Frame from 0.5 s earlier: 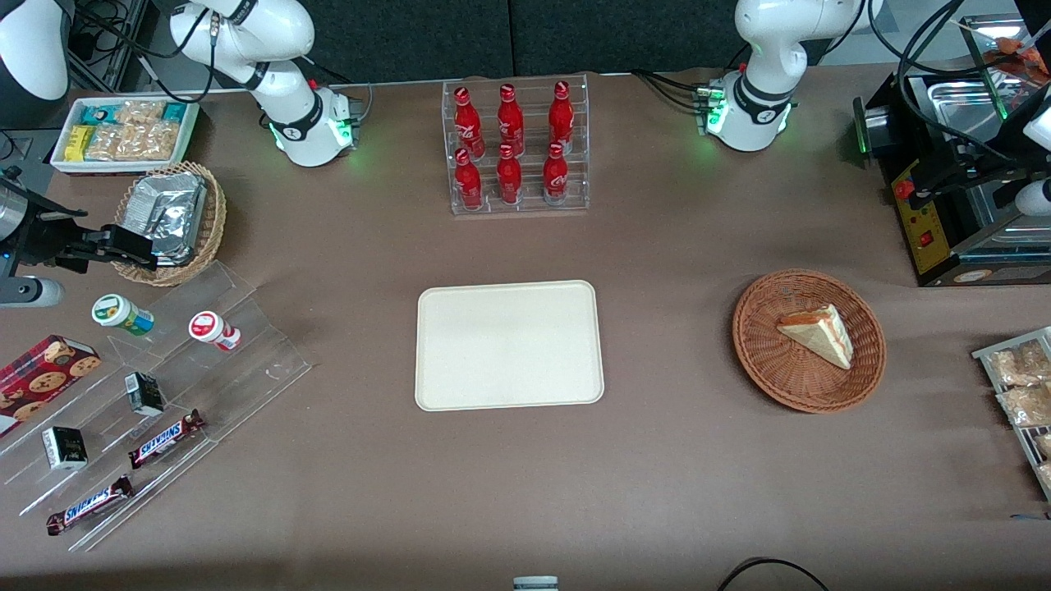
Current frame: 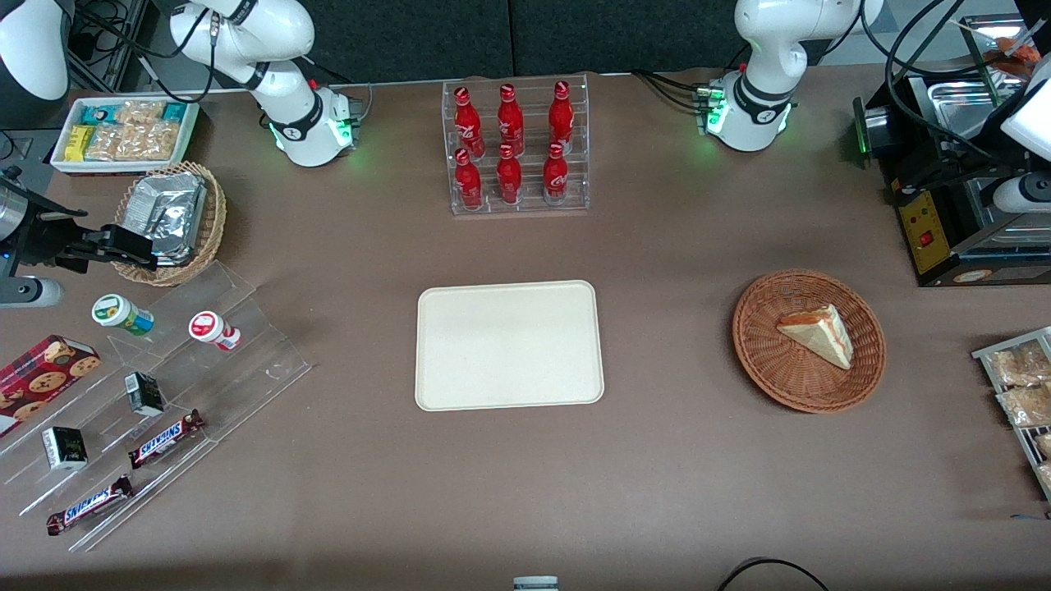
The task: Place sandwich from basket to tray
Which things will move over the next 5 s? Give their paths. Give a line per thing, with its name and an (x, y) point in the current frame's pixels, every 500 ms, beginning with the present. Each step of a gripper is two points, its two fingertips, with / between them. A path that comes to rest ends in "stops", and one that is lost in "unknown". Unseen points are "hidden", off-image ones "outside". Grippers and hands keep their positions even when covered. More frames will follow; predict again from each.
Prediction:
triangular sandwich: (819, 335) (819, 335) (819, 335) (819, 335) (819, 335) (819, 335) (819, 335) (819, 319) (752, 319) (656, 329) (560, 339)
gripper: (901, 199)/(979, 198) (947, 240)/(1003, 214) (880, 307)/(903, 268) (848, 324)/(859, 285) (833, 334)/(843, 295) (818, 341)/(829, 303) (809, 335)/(815, 312) (813, 310)/(816, 303) (764, 273)/(770, 267) (633, 284)/(640, 280) (544, 308)/(550, 306)

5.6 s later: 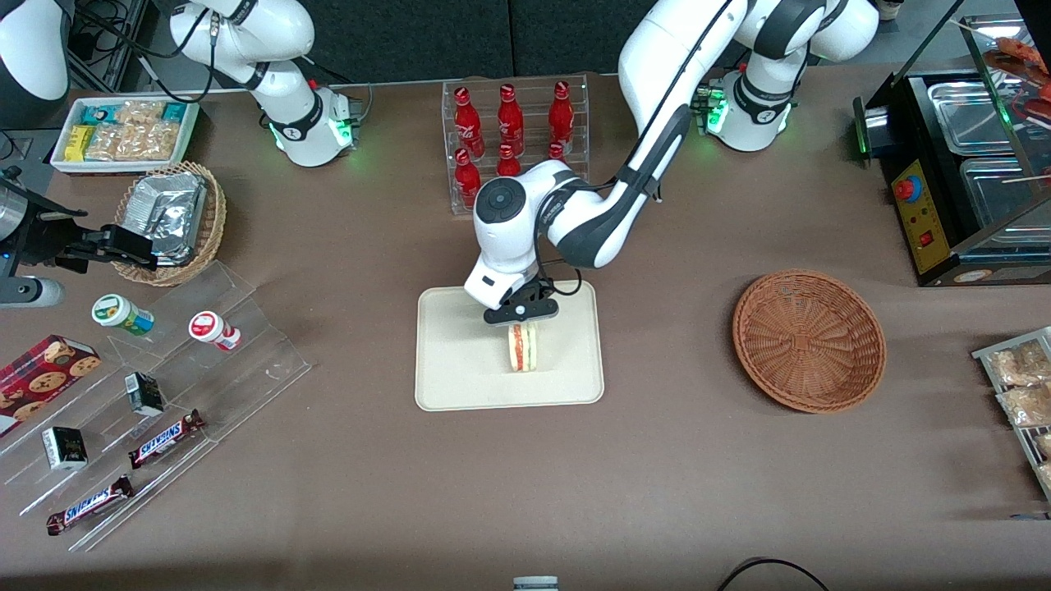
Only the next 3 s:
gripper: (519, 314)/(525, 313) (519, 316)/(525, 315) (509, 320)/(536, 316) (491, 315)/(539, 305) (587, 299)/(643, 275) (751, 269)/(811, 238) (878, 200)/(949, 178)

